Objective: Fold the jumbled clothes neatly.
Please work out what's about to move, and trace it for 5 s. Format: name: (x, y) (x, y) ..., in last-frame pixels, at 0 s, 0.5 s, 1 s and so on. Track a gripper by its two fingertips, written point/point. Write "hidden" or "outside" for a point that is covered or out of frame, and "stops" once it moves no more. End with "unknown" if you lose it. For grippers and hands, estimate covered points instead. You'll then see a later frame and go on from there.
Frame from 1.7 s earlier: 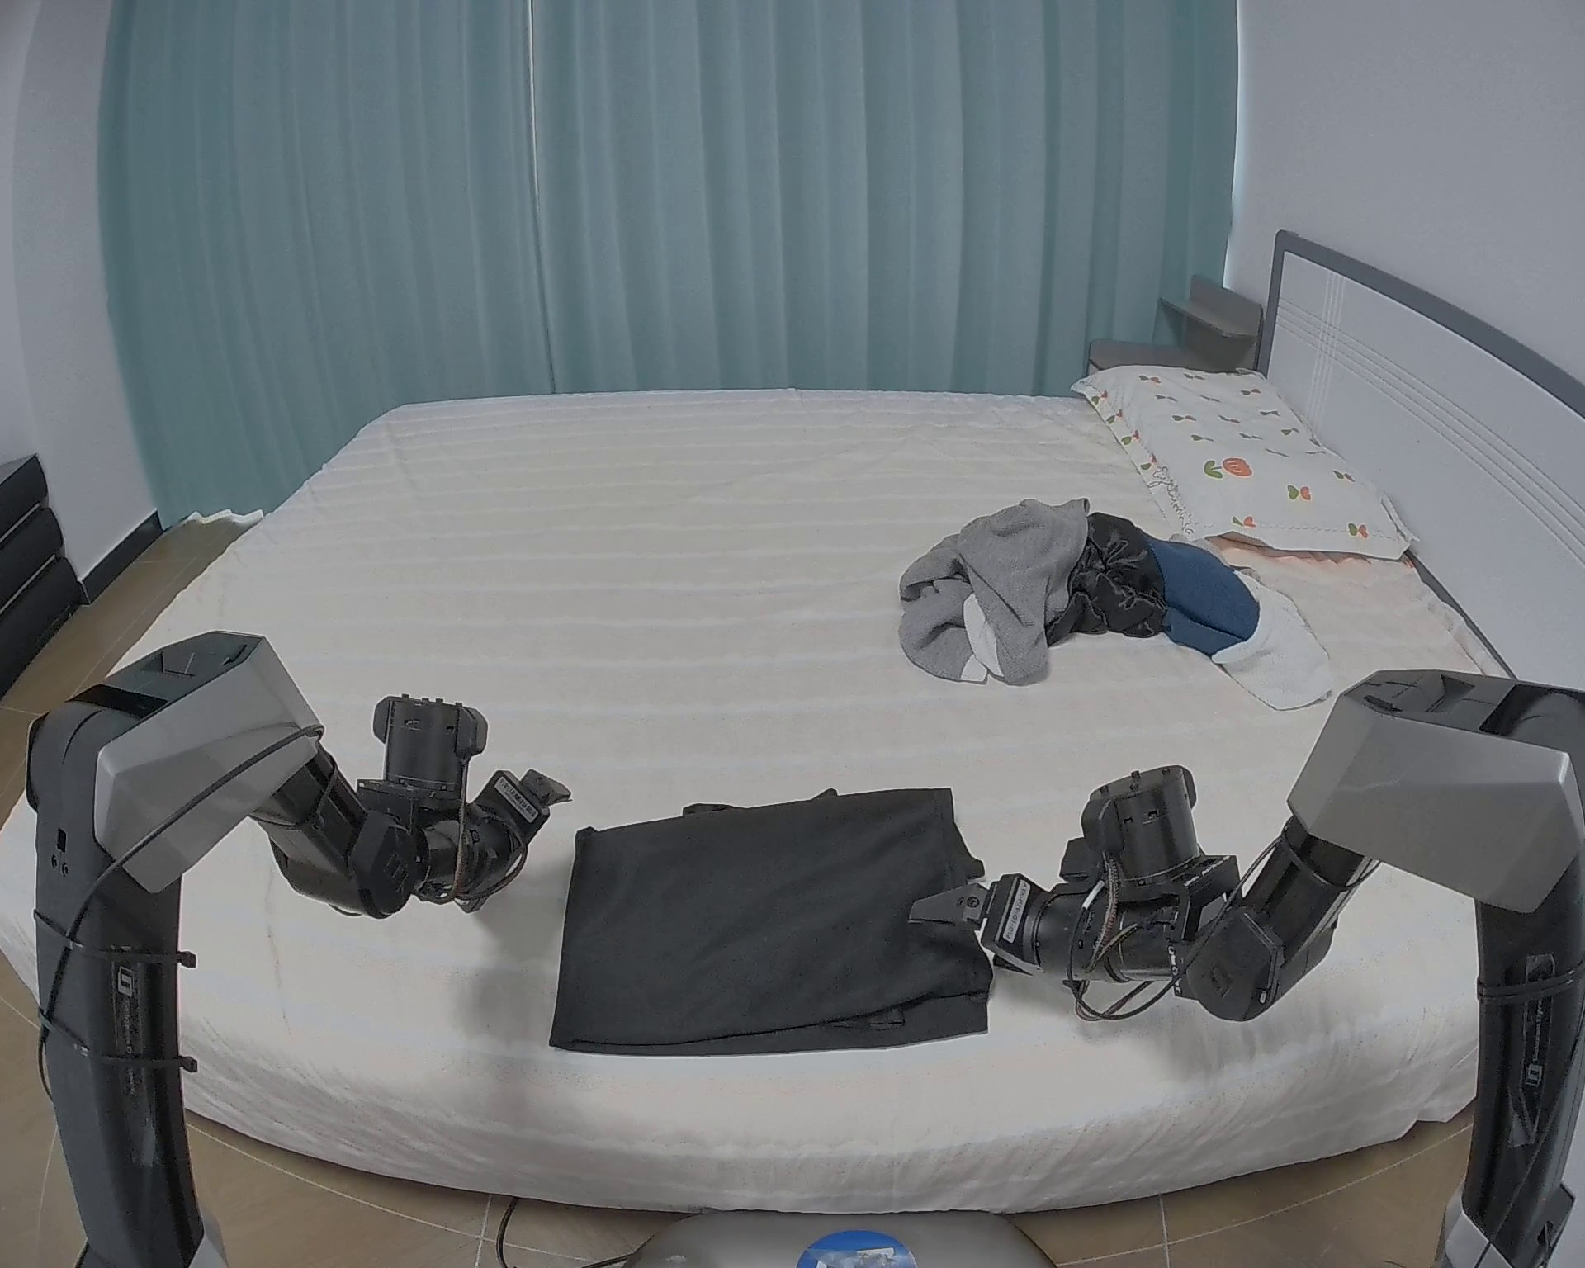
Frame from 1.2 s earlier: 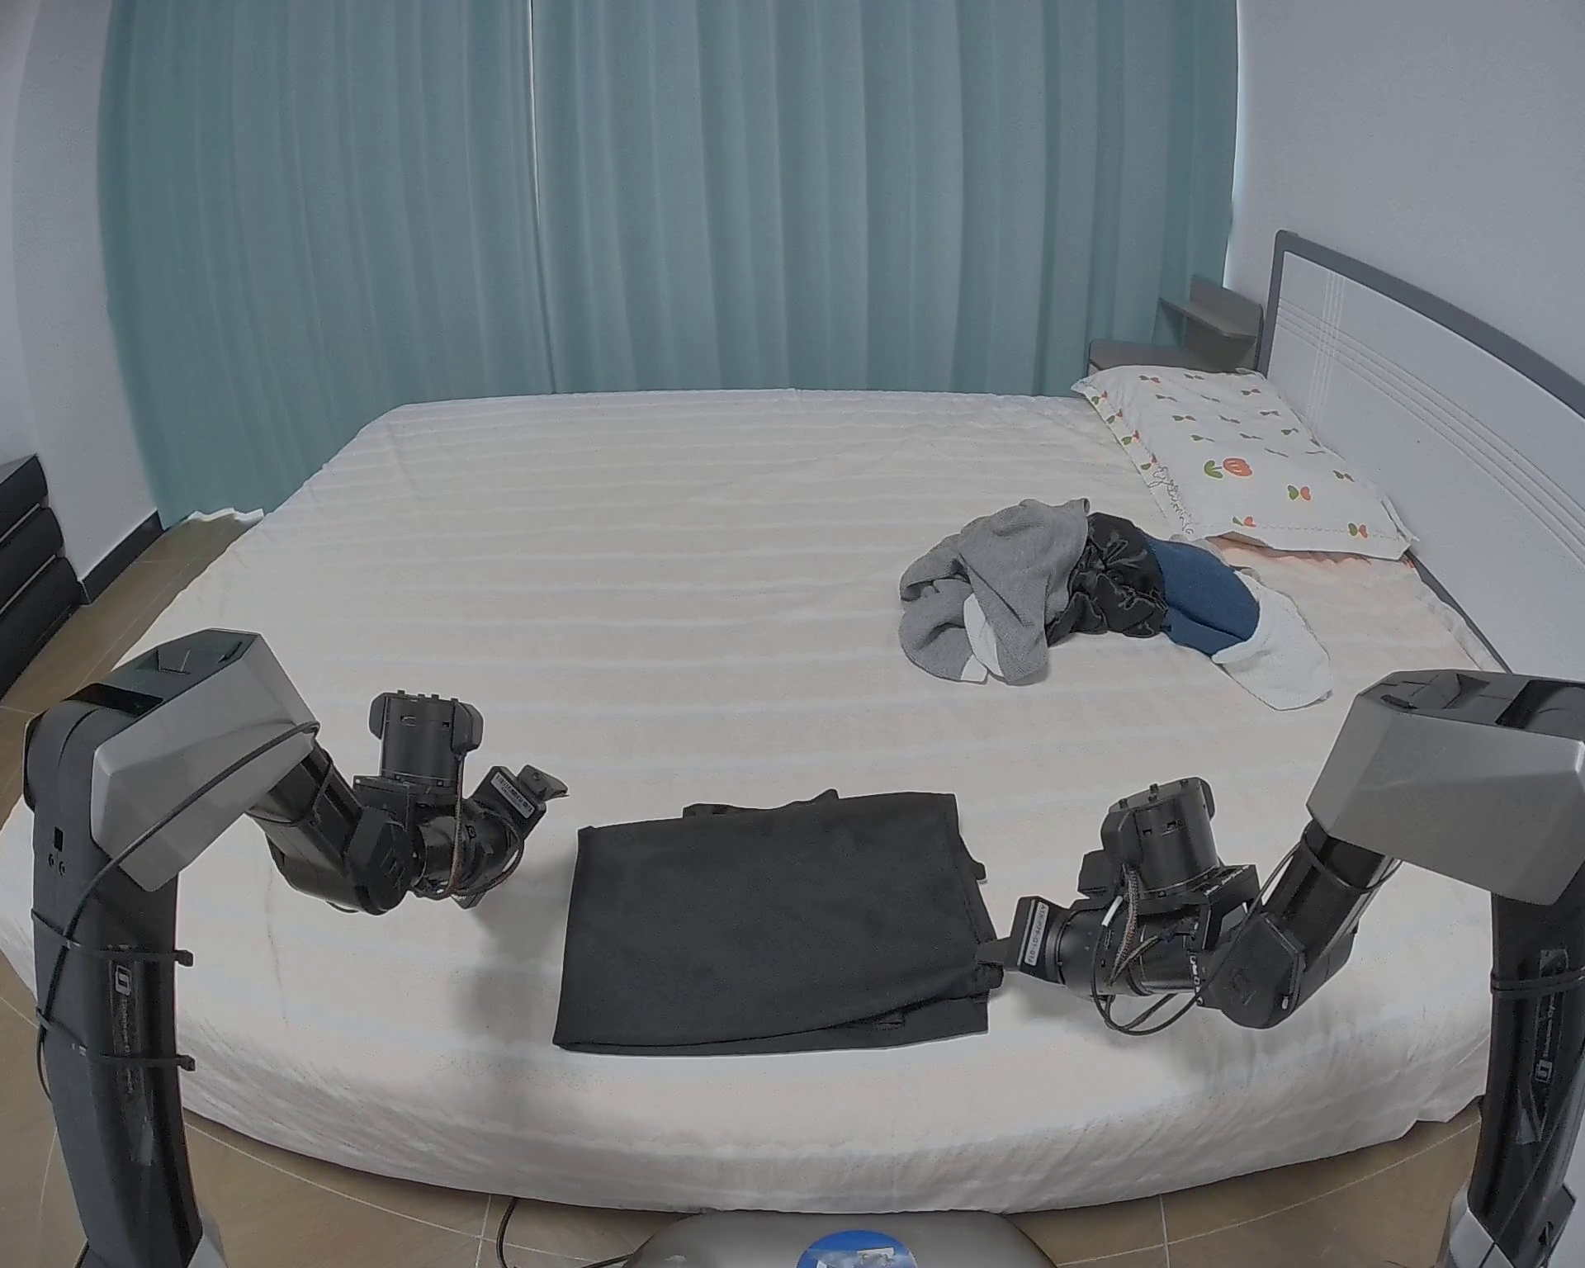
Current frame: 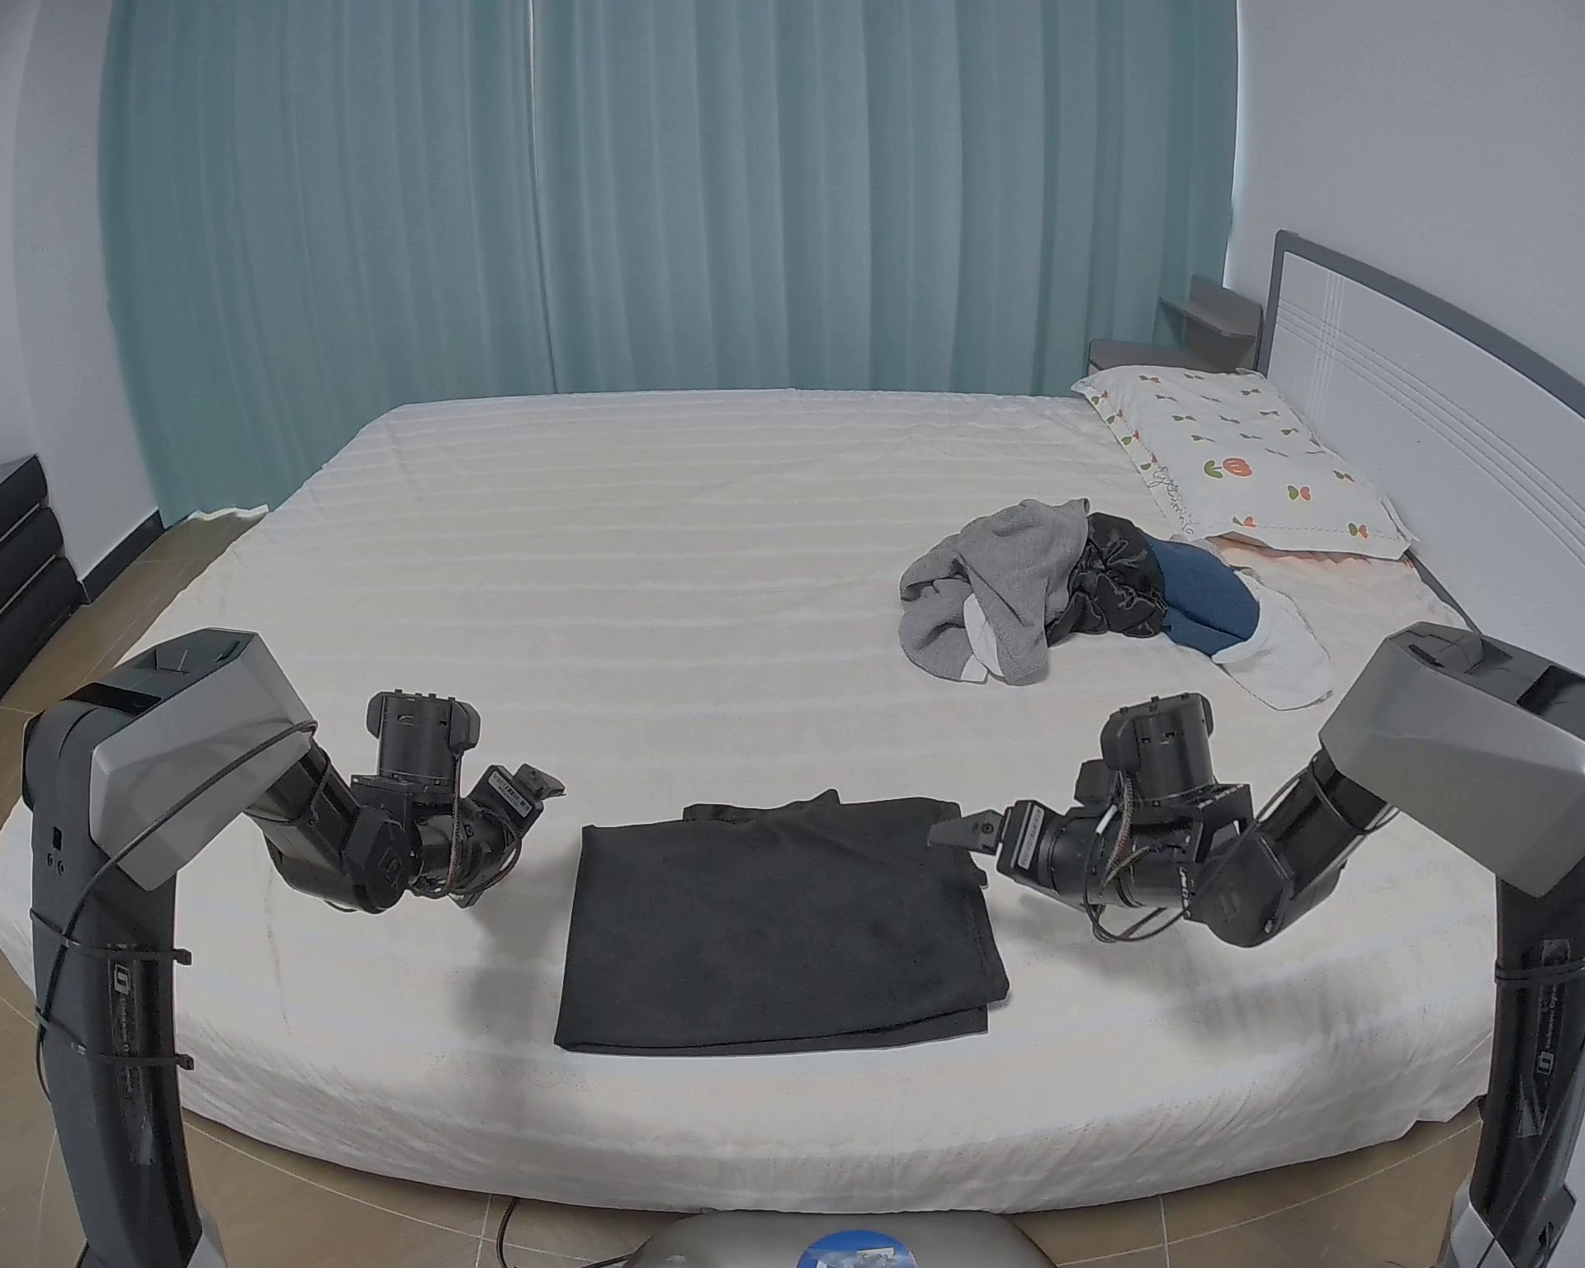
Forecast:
robot's left gripper: (498, 870)/(558, 792) (498, 871)/(558, 792) (517, 870)/(577, 791) (576, 848)/(635, 788) (589, 829)/(593, 826) (584, 828)/(588, 824) (552, 863)/(620, 791) (527, 876)/(591, 798) stops
robot's right gripper: (935, 812)/(1016, 855) (919, 778)/(970, 813) (965, 784)/(969, 786) (962, 785)/(966, 788) (959, 781)/(963, 784) (960, 776)/(963, 779) (928, 766)/(1002, 818) (961, 895)/(1040, 943) (971, 946)/(1001, 961) (998, 967)/(1002, 969) (964, 939)/(1043, 980)

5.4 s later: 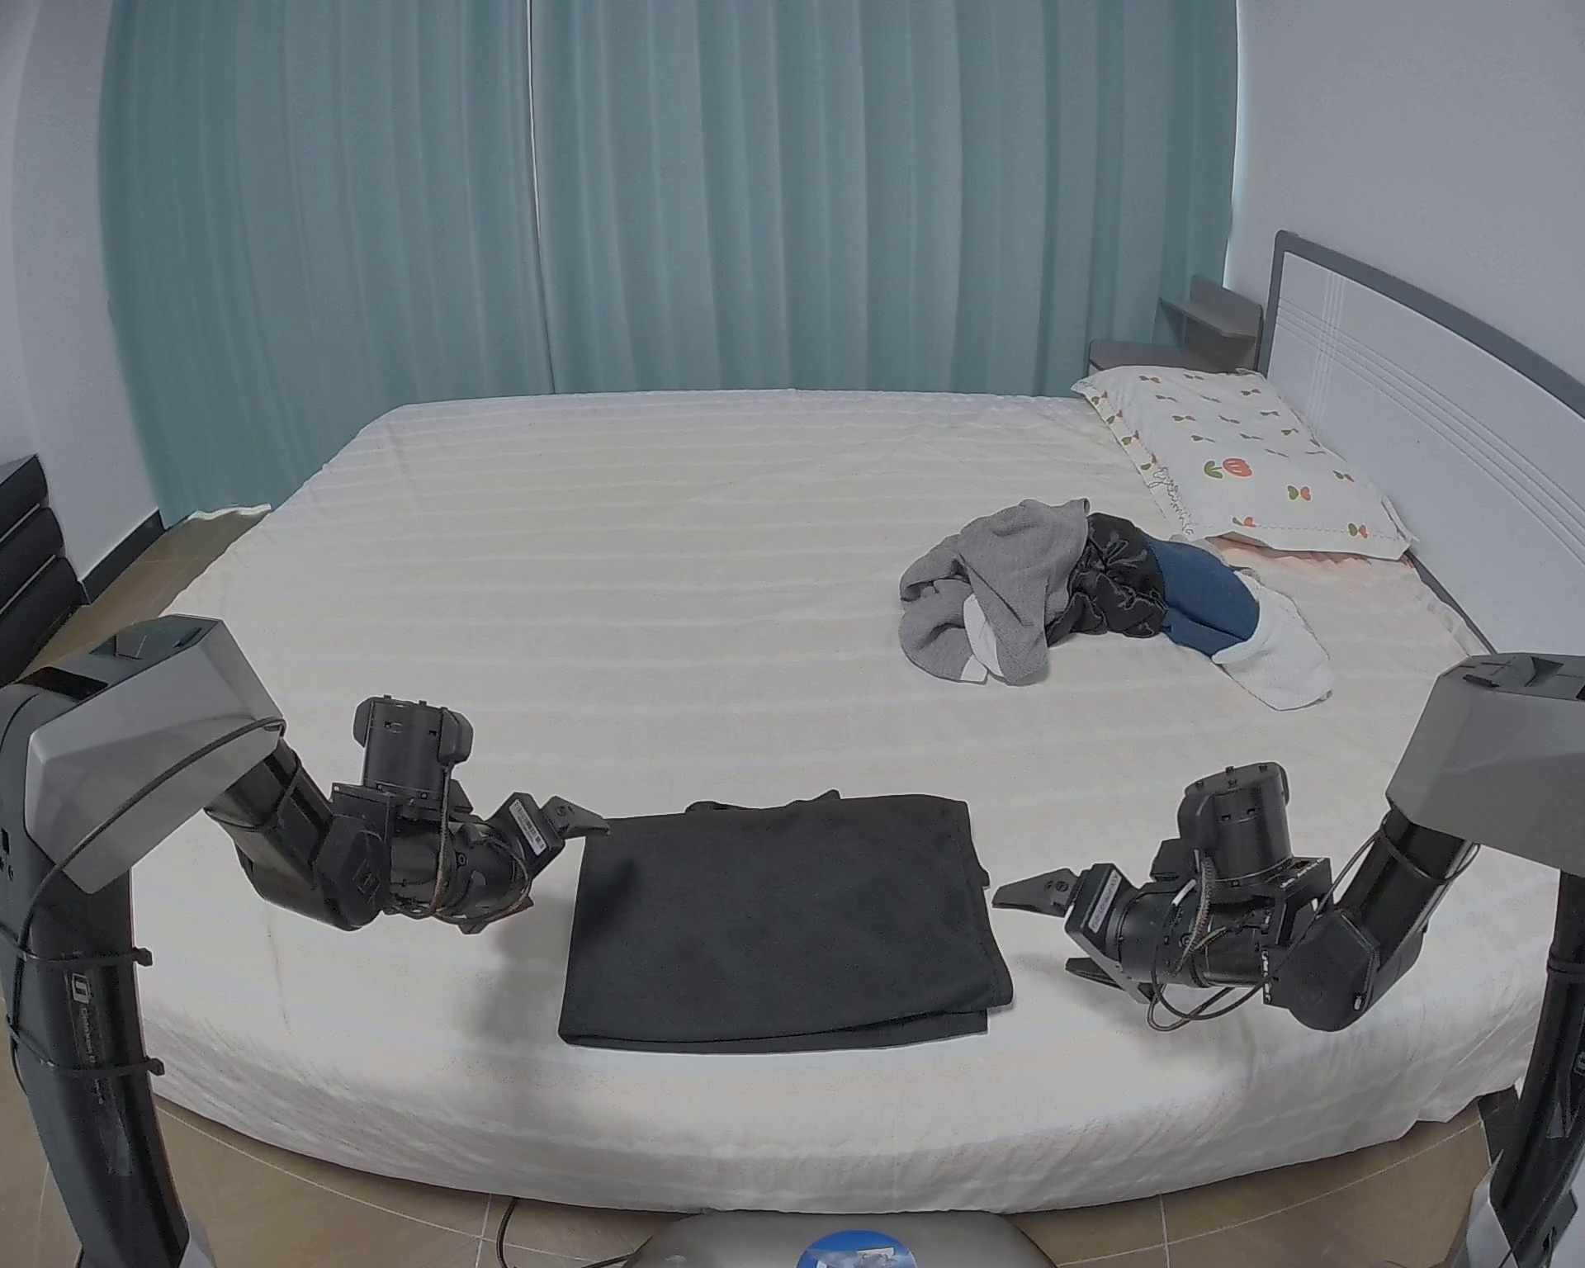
black folded garment: (780, 924) (780, 924) (780, 924) (779, 924) (776, 924) (774, 924) (774, 927) (775, 933) (777, 936) (786, 940) (805, 955)
robot's left gripper: (529, 902)/(604, 836) (562, 914)/(645, 866) (572, 922)/(654, 879) (612, 911)/(617, 908) (604, 909)/(610, 906) (600, 903)/(605, 900) (592, 901)/(598, 898) (581, 900)/(587, 897) (578, 899)/(583, 896) (585, 913)/(590, 910) (605, 934)/(616, 929)
robot's right gripper: (1007, 878)/(1074, 946) (1031, 877)/(1091, 950) (1029, 878)/(1089, 950) (1032, 880)/(1092, 953) (1040, 877)/(1097, 954) (1037, 881)/(1092, 958) stops

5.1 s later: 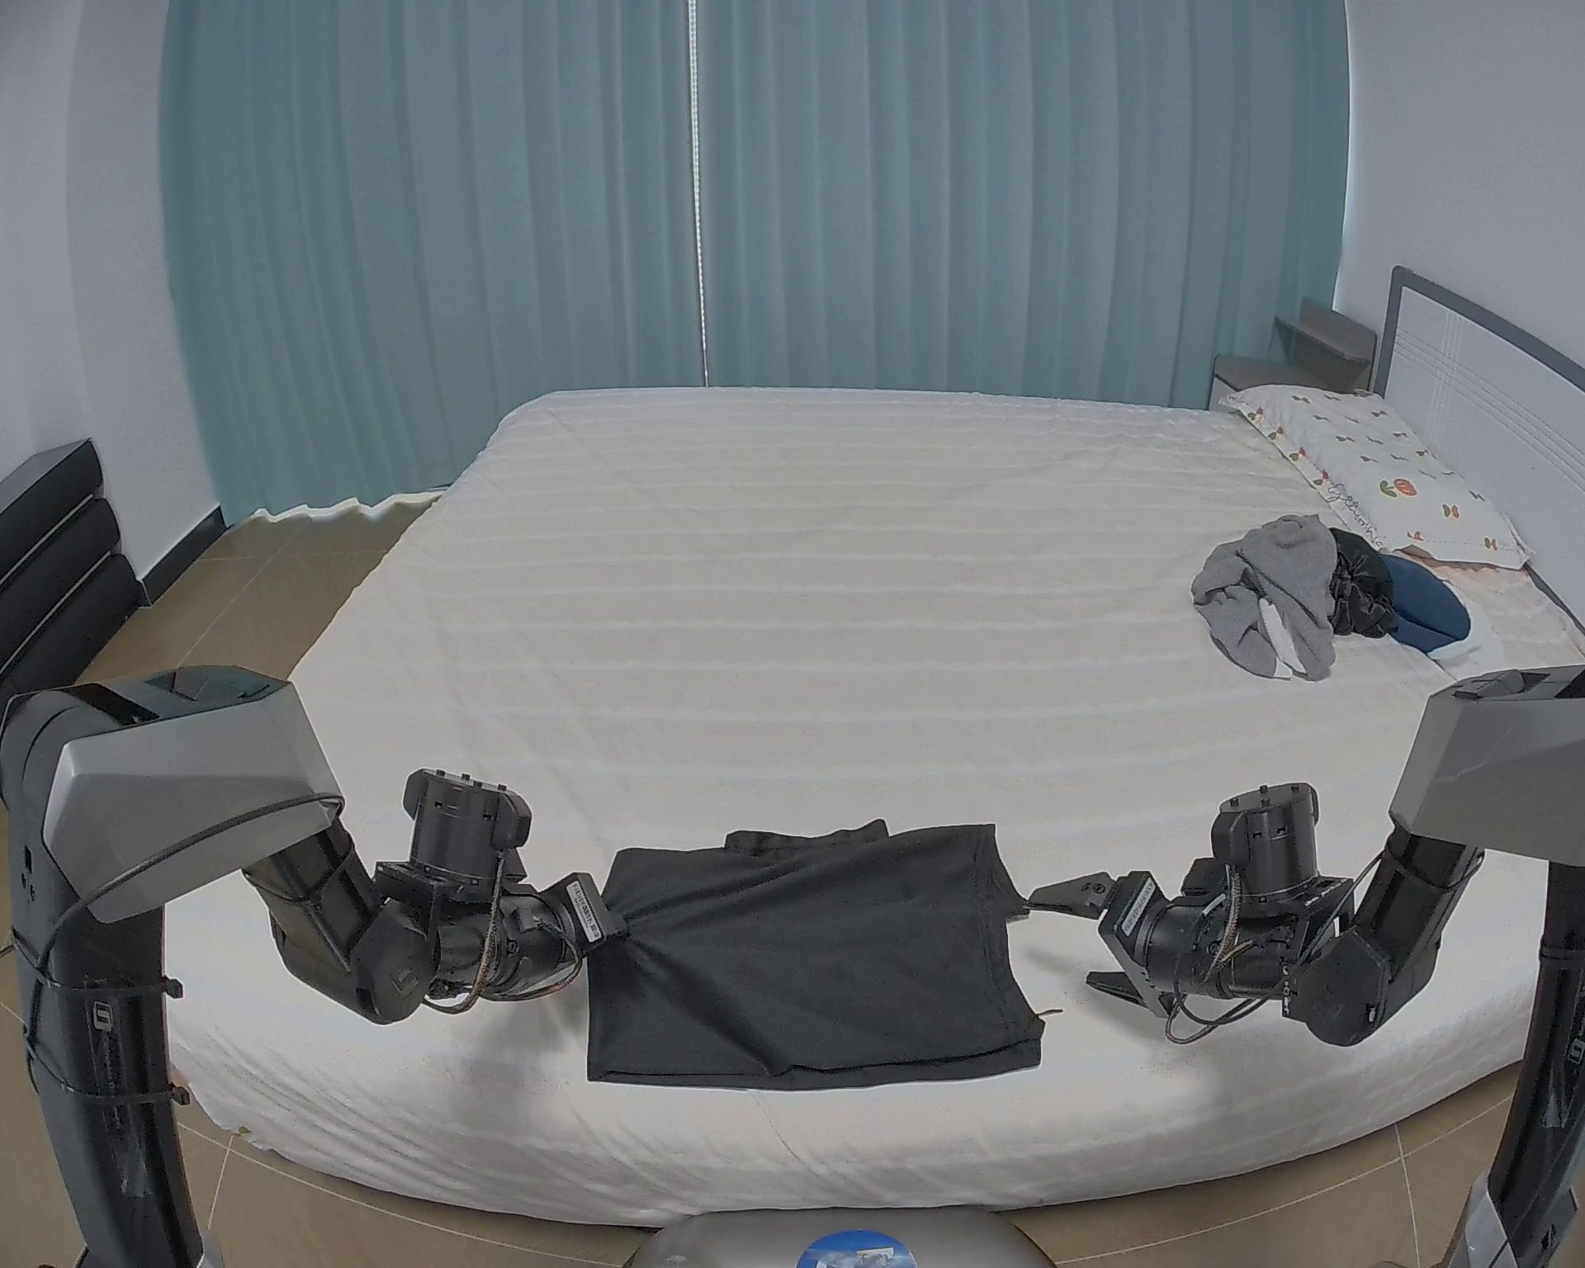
robot's left gripper: (597, 939)/(631, 920) (573, 933)/(657, 874) (519, 918)/(602, 850) (396, 833)/(483, 753) (186, 806)/(277, 741) (19, 926)/(94, 904) outside/(30, 1015) outside/(23, 996) (31, 1038)/(119, 1060) (62, 1048)/(164, 1096) (76, 1056)/(187, 1116)
robot's right gripper: (1035, 889)/(1090, 965) (1029, 900)/(1087, 974) (1014, 919)/(1082, 984) (1146, 864)/(1228, 906) (1352, 869)/(1430, 875) (1459, 1045)/(1539, 1007) (1513, 1083)/outside (1569, 1005)/outside (1532, 1022)/outside (1524, 1028)/outside (1497, 1058)/outside

